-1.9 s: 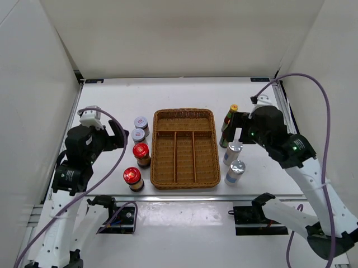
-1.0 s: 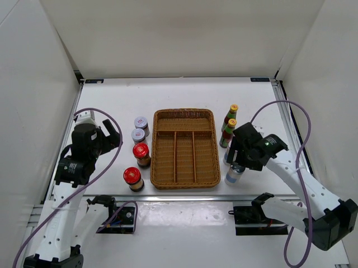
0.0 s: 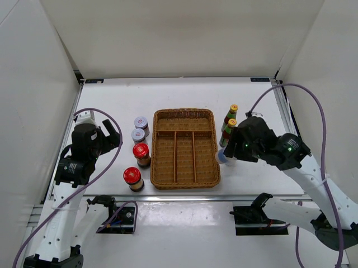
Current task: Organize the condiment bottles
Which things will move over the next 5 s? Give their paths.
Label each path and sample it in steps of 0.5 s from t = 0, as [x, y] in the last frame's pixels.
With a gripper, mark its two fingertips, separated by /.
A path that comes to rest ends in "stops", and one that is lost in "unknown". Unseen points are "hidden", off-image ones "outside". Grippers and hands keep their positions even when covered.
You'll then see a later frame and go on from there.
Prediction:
silver-lidded shaker with blue label: [228, 153] [209, 143] [201, 139] stops
silver-lidded shaker with blue label: [232, 152] [232, 152] [232, 152] [232, 152] [233, 152] [234, 150] [217, 158] [206, 162] stops
robot's right gripper: [225, 152]/[239, 155] [197, 139]/[211, 138] [191, 136]/[210, 133] [225, 140]/[246, 142] [228, 151]/[244, 153] [233, 147]/[247, 149] [209, 157]/[222, 154] [199, 162]/[218, 156] [221, 123]/[243, 122] [225, 111]/[243, 111] [225, 109]/[237, 111]

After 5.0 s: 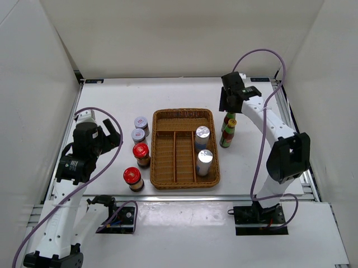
yellow-capped sauce bottle: [230, 118] [233, 120] [220, 101] [197, 113] [195, 114] stops
yellow-capped sauce bottle: [228, 133] [228, 133] [228, 133] [228, 133] [228, 133] [228, 133] [228, 133] [229, 131] [223, 115] [180, 102] [173, 111]
robot's right gripper: [225, 109]/[237, 111] [232, 111]/[239, 112] [217, 94]/[225, 94] [194, 104]/[201, 103] [187, 104]/[205, 101] [227, 111]/[249, 113] [229, 128]/[247, 130] [230, 124]/[237, 125] [221, 99]/[230, 99] [172, 88]/[181, 85] [167, 106]/[174, 103]

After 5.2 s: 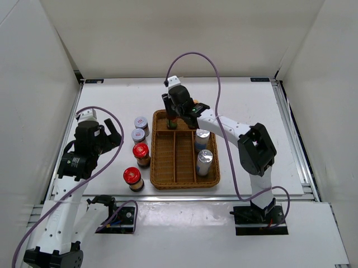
small white-lidded jar: [142, 126] [142, 126] [142, 126] [142, 126] [142, 126] [141, 125] [141, 122] [142, 112] hidden [183, 140] [183, 142]
robot's right gripper: [167, 108]/[174, 105] [159, 98]/[178, 91] [134, 107]/[151, 96] [138, 125]/[152, 118] [136, 126]/[149, 120] [137, 125]/[147, 121] [136, 123]/[146, 117] [150, 115]/[162, 104] [176, 140]/[187, 132] [178, 138]/[189, 133] [174, 138]/[190, 132]

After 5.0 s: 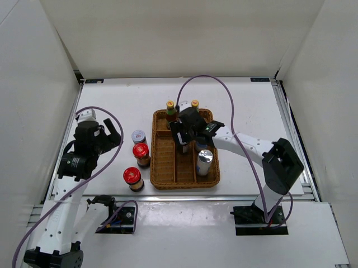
small white-lidded jar: [139, 139] [139, 139] [139, 139] [138, 138] [144, 114] [181, 152] [186, 161] stops
robot's left gripper: [100, 143]/[119, 135] [120, 136]/[138, 131] [130, 137]/[147, 132] [132, 137]/[145, 134] [131, 107]/[146, 105] [175, 146]/[189, 150] [181, 157]/[194, 162] [173, 148]/[192, 154] [132, 139]/[153, 141] [130, 151]/[150, 151] [134, 151]/[149, 151]
robot's right gripper: [174, 138]/[190, 132] [168, 129]/[185, 120] [188, 147]/[205, 138] [196, 149]/[215, 141] [202, 151]/[221, 144] [211, 149]/[231, 145] [216, 151]/[236, 147] [221, 151]/[241, 147] [219, 153]/[241, 149] stops

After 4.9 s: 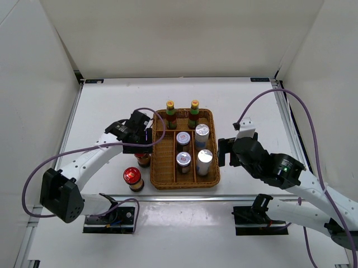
red-lidded sauce jar: [142, 155] [153, 142] [164, 131] [164, 137] [164, 137] [164, 137] [164, 137] [164, 137] hidden hidden [164, 137]
red-lidded sauce jar: [134, 179] [134, 179] [134, 179] [134, 179] [134, 179] [134, 179] [134, 177] [144, 147] [162, 152] [162, 155] [162, 157]
robot's left gripper: [134, 152]/[149, 152] [133, 123]/[149, 123] [155, 128]/[170, 129] [155, 132]/[173, 135] [128, 133]/[150, 134] [121, 176]/[142, 170] [126, 179]/[141, 174] [133, 149]/[150, 145] [153, 151]/[170, 150] [154, 157]/[170, 157] [148, 139]/[169, 139]
robot's right gripper: [218, 153]/[239, 148] [217, 153]/[238, 148] [218, 153]/[239, 149] [219, 154]/[240, 149] [219, 154]/[240, 149] [210, 154]/[231, 149] [211, 154]/[232, 148] [212, 153]/[233, 148] [214, 154]/[235, 148] stops

